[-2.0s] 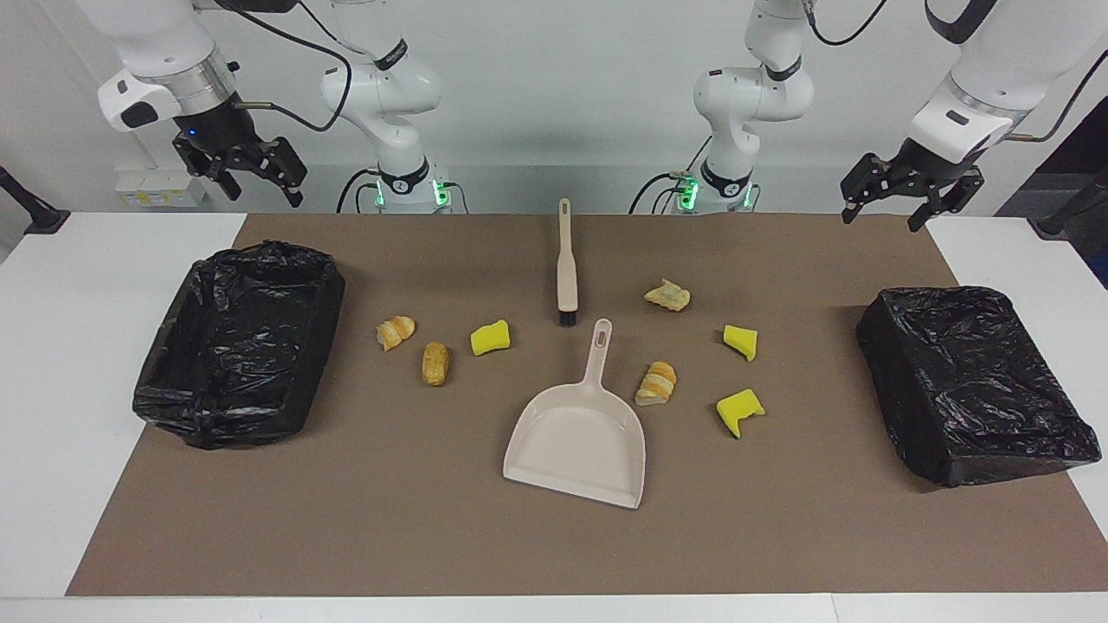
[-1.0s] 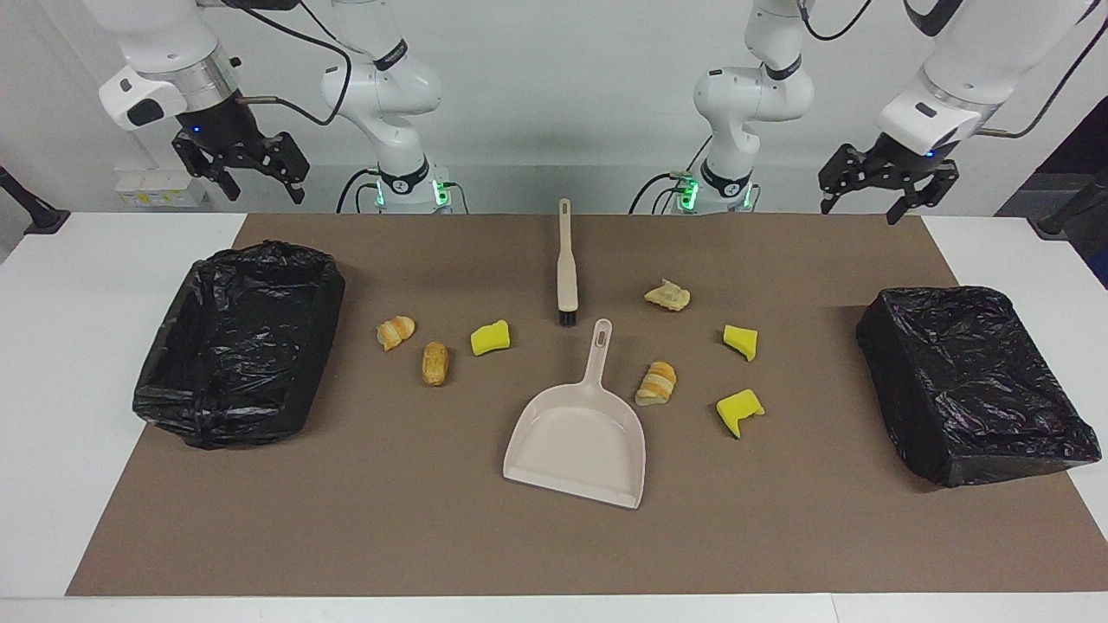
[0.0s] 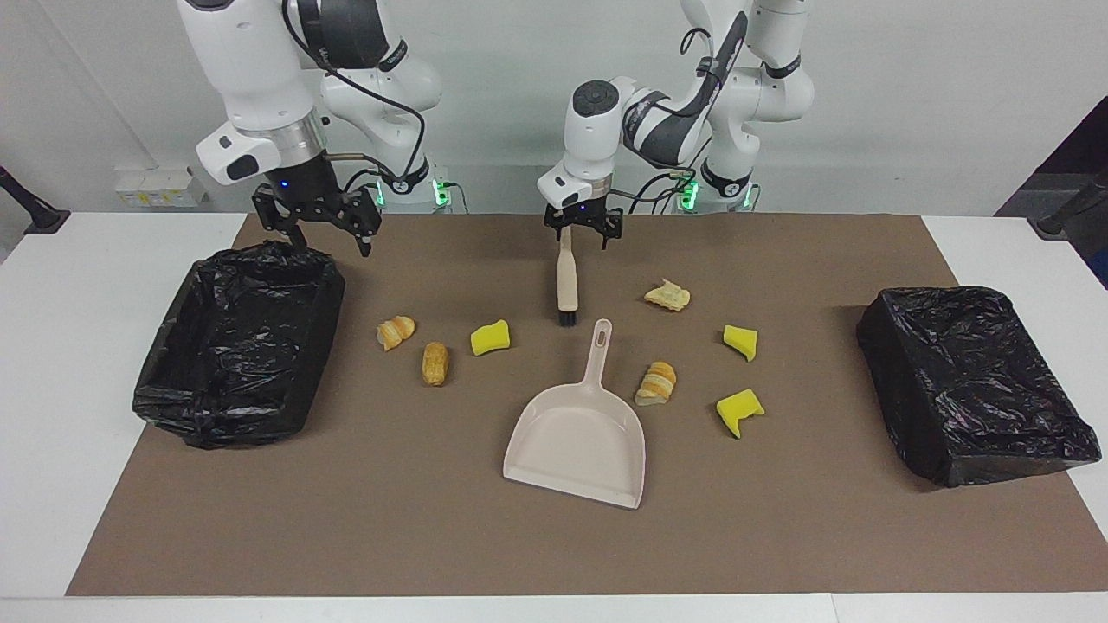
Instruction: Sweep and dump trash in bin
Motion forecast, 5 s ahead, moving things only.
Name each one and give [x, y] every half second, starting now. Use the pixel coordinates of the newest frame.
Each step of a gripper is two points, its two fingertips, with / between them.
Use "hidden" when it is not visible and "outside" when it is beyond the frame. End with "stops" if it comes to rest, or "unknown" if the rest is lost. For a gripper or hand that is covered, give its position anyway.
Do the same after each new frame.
beige hand brush: [566, 267] [566, 267] [566, 267] [588, 268] [662, 300] [760, 390] [772, 414] [744, 413] [729, 378] [727, 343] [752, 317]
notched yellow sponge piece: [739, 410] [739, 410] [739, 410] [739, 410] [739, 410] [739, 410] [735, 407] [727, 402] [723, 369] [718, 344] [718, 350]
robot's left gripper: [560, 240]/[602, 247] [552, 242]/[587, 248] [569, 244]/[579, 246] [626, 243]/[637, 245] [703, 283]/[716, 286] [794, 362]/[807, 368] [794, 399]/[805, 408] [752, 387]/[761, 397] [750, 341]/[757, 351] [750, 314]/[760, 322] [763, 274]/[777, 275]
robot's right gripper: [296, 245]/[356, 247] [404, 303]/[460, 309] [529, 337]/[580, 350] [580, 348]/[627, 361] [577, 351]/[623, 365] [581, 349]/[611, 357] [590, 351]/[599, 353] [594, 351]/[599, 352] [574, 351]/[609, 358] [572, 354]/[611, 362] [587, 359]/[603, 362]

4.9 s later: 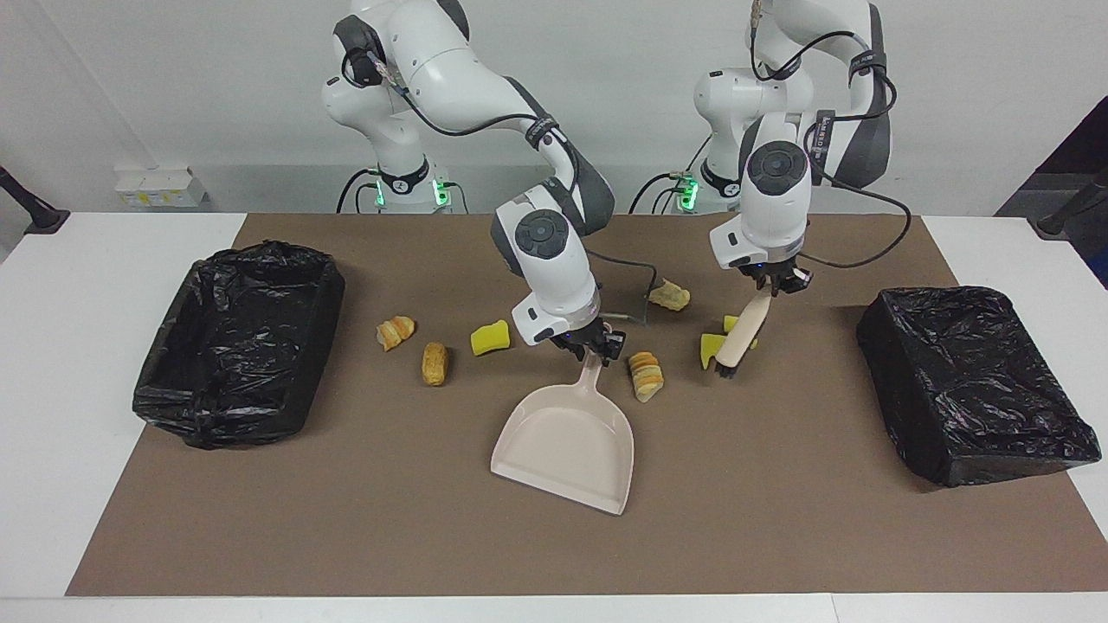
beige dustpan: [564, 434] [559, 423] [543, 399] [547, 392] [558, 386] [569, 371] [567, 359] stops
beige hand brush: [750, 320] [766, 298] [724, 299] [692, 292] [685, 287] [677, 289] [671, 306] [672, 318] [669, 322] [660, 320] [607, 301]
notched yellow sponge piece: [718, 350] [718, 350] [707, 358] [690, 359] [684, 360] [684, 360] [685, 365] [681, 375] [668, 384] [663, 384] [621, 357]
yellow and green sponge piece: [739, 329] [739, 329] [715, 337] [684, 335] [672, 334] [672, 334] [672, 341] [667, 349] [655, 356] [650, 358] [625, 345]
striped croissant piece: [646, 376] [646, 376] [646, 376] [646, 376] [646, 376] [646, 376] [646, 376] [642, 377] [634, 383] stops
pale bread scrap: [668, 296] [668, 296] [668, 296] [651, 296] [644, 296] [638, 297] [633, 300] [632, 301] [632, 301] [630, 301] [615, 285]
robot's left gripper: [763, 280]/[776, 283] [746, 266]/[758, 263] [701, 278]/[711, 274] [657, 270]/[667, 266] [669, 252]/[678, 246] [647, 276]/[653, 268] [639, 300]/[645, 292] [646, 301]/[655, 295] [648, 298]/[659, 295] [630, 288]/[641, 287] [593, 271]/[604, 271]
robot's right gripper: [585, 359]/[605, 363] [572, 344]/[588, 346] [492, 320]/[509, 313] [465, 354]/[474, 341] [499, 366]/[502, 352] [497, 367]/[498, 352] [493, 351]/[494, 337] stops

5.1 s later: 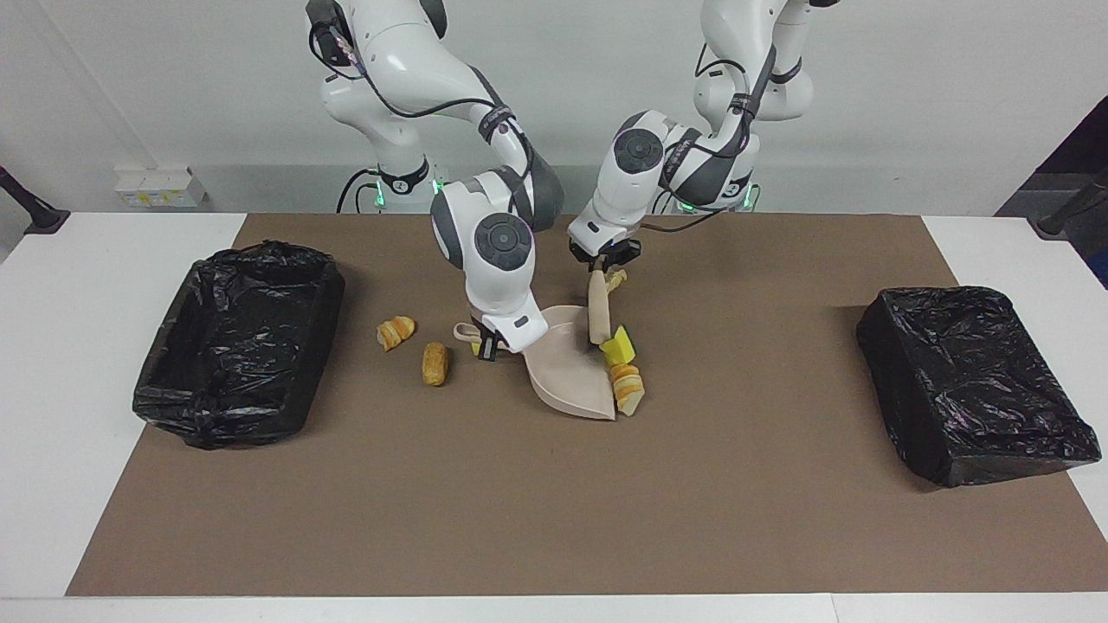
beige dustpan: [561, 358] [564, 362] [564, 363] [564, 363] [560, 354] [559, 352] [559, 351] [558, 346] [545, 325] [544, 320] [555, 314]
beige hand brush: [599, 298] [592, 283] [587, 275] [587, 275] [661, 339] [649, 352] [621, 318] [649, 285] [664, 268] [657, 269] [642, 283]
notched yellow sponge piece: [615, 353] [602, 356] [594, 353] [592, 351] [584, 342] [582, 339] [573, 330] [567, 325] [554, 306] [556, 301] [566, 295]
yellow and green sponge piece: [621, 343] [597, 344] [574, 349] [566, 351] [560, 347] [558, 345] [553, 340] [551, 336] [538, 318] [539, 311] [548, 304]
striped croissant piece: [627, 389] [633, 389] [635, 389] [635, 389] [635, 389] [620, 382] [582, 371] [573, 363] [559, 341] [560, 335] [569, 328]
robot's left gripper: [589, 269]/[601, 270] [582, 253]/[594, 254] [578, 239]/[590, 241] [611, 262]/[623, 264] [674, 327]/[686, 329] [649, 322]/[661, 325] [611, 282]/[623, 284] [640, 246]/[652, 243] [637, 247]/[646, 241] [618, 261]/[625, 254] [607, 278]/[614, 272]
robot's right gripper: [490, 349]/[493, 334] [493, 348]/[496, 333] [494, 347]/[499, 332] [492, 346]/[495, 332] [489, 347]/[490, 333] [489, 348]/[490, 333] [488, 348]/[490, 333] [486, 349]/[487, 334] [475, 335]/[474, 320] [484, 318]/[485, 305] [488, 317]/[489, 303]

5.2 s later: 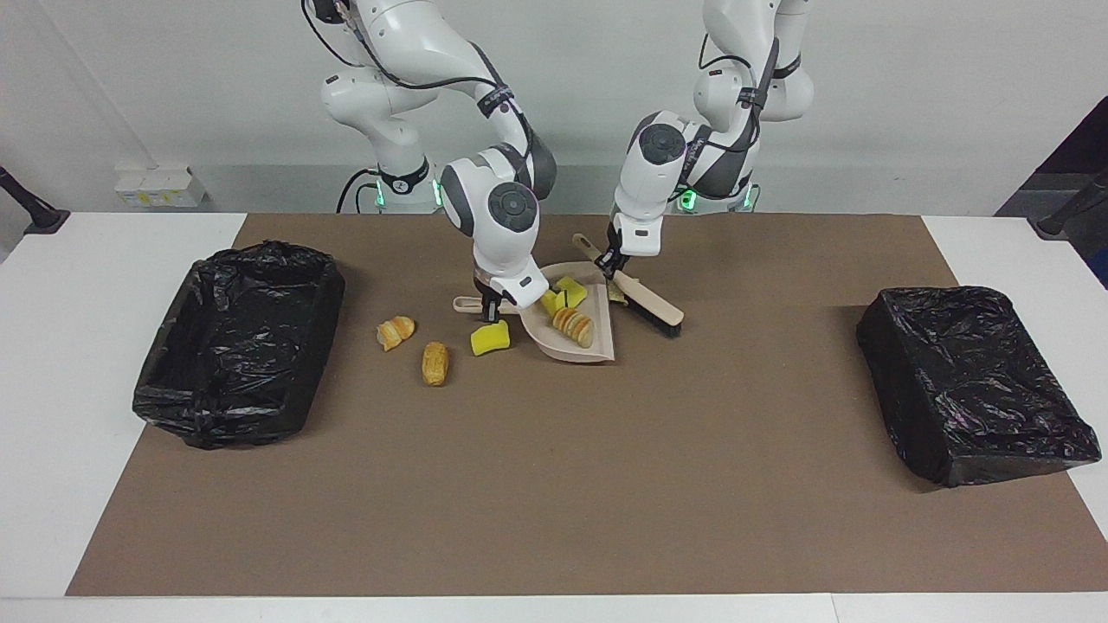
beige dustpan: [559, 311] [539, 308] [540, 305] [544, 303] [544, 303] [544, 303] [544, 303] [540, 308] [503, 316] [386, 307] [239, 271]
beige hand brush: [635, 289] [637, 282] [641, 280] [642, 279] [630, 277] [609, 272] [602, 272] [634, 275] [651, 283] [666, 274] [657, 253]
notched yellow sponge piece: [570, 292] [549, 289] [551, 285] [554, 284] [552, 284] [548, 285] [547, 286] [549, 287] [512, 295] [399, 289] [248, 259]
yellow and green sponge piece: [552, 301] [530, 299] [531, 293] [533, 291] [532, 292] [530, 294] [530, 294] [531, 298] [490, 304] [374, 292] [224, 254]
striped croissant piece: [573, 325] [553, 322] [555, 317] [557, 315] [557, 315] [557, 317] [557, 317] [556, 323] [512, 336] [379, 333] [215, 298]
pale bread scrap: [613, 289] [609, 286] [609, 284] [609, 284] [599, 282] [578, 279] [570, 279] [583, 280] [550, 282] [443, 275] [286, 248]
robot's left gripper: [607, 276]/[615, 270] [611, 265]/[619, 259] [618, 258]/[628, 254] [624, 250]/[635, 247] [603, 253]/[613, 251] [586, 246]/[597, 244] [601, 248]/[612, 246] [615, 242]/[627, 240] [632, 248]/[643, 246] [654, 240]/[665, 239] [646, 222]/[657, 221]
robot's right gripper: [487, 315]/[488, 302] [466, 309]/[466, 295] [475, 301]/[475, 287] [476, 302]/[476, 289] [475, 302]/[476, 288] [475, 302]/[476, 288] [475, 301]/[475, 288] [471, 309]/[473, 295] [431, 320]/[435, 305] [324, 303]/[333, 287] [168, 254]/[179, 239]

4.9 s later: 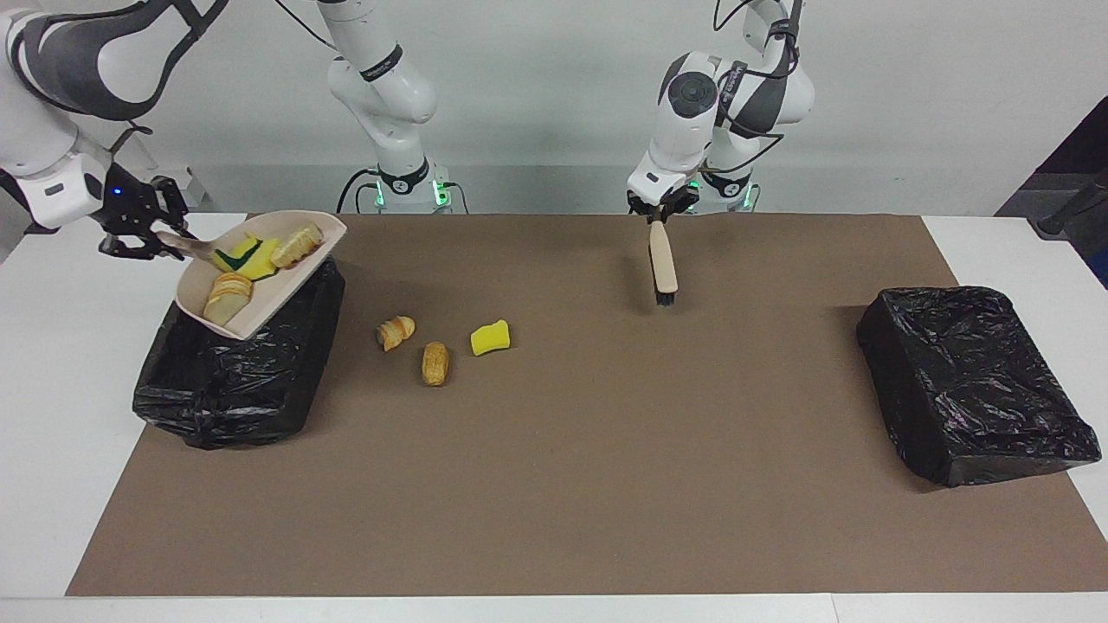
beige dustpan: [251, 270] [179, 277] [188, 316] [192, 324] [186, 316] [174, 288] [227, 296] [365, 376] [447, 401] [567, 406] [605, 405]
beige hand brush: [661, 253] [638, 256] [628, 258] stops
notched yellow sponge piece: [261, 258] [182, 265] [209, 302] [217, 311] [249, 318] [276, 325] stops
yellow and green sponge piece: [237, 253] [155, 258] [182, 298] [193, 309] [230, 313] [255, 330] [244, 350] stops
striped croissant piece: [227, 298] [153, 299] [192, 339] [218, 349] [265, 327] [306, 302] stops
pale bread scrap: [298, 246] [227, 259] [244, 295] [250, 301] [274, 319] [293, 338] stops
robot's left gripper: [649, 222]/[660, 221] [628, 228]/[639, 228] [620, 232]/[631, 233] [612, 233]/[633, 234] [652, 224]/[700, 231] [754, 219]/[810, 227] [797, 220]/[858, 230] [800, 222]/[860, 230] [815, 222]/[876, 230] [828, 223]/[890, 231] [825, 222]/[887, 231]
robot's right gripper: [187, 261]/[198, 245] [70, 253]/[83, 238] [87, 302]/[94, 286] [92, 307]/[97, 290] [71, 281]/[77, 262] [37, 202]/[54, 188] [184, 224]/[208, 220] [340, 283]/[361, 281] [509, 322]/[527, 323] [601, 331]/[617, 333] [608, 329]/[624, 329]

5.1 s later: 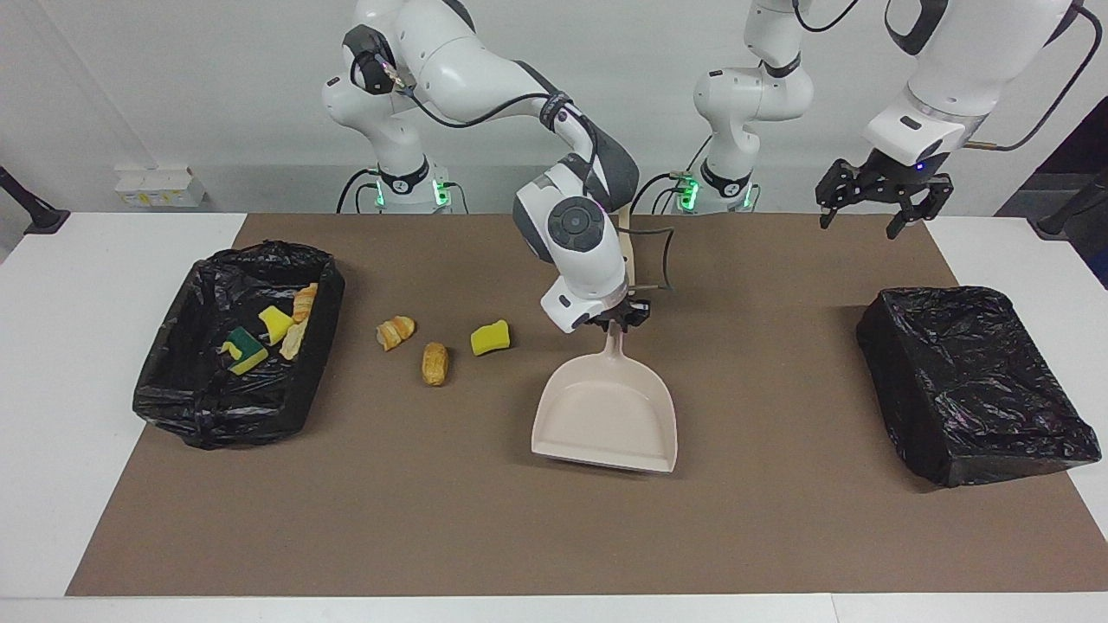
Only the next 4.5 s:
beige hand brush: [623, 254] [623, 254] [623, 254] [623, 254] [623, 254] [623, 254] [623, 254] [622, 254] [605, 250] [564, 247]
robot's left gripper: [825, 221]/[887, 229] [825, 220]/[888, 229] [821, 220]/[883, 229] [798, 228]/[860, 240] [713, 262]/[770, 273] [605, 312]/[653, 321] [591, 328]/[631, 336] [617, 341]/[633, 344] [651, 329]/[667, 336] [660, 325]/[671, 336]
robot's right gripper: [605, 330]/[621, 329] [603, 332]/[627, 331] [606, 296]/[653, 298] [624, 227]/[667, 231] [604, 195]/[642, 197] [607, 206]/[645, 207] [615, 210]/[640, 210] [620, 215]/[631, 215] [613, 208]/[624, 208] [562, 194]/[574, 194]

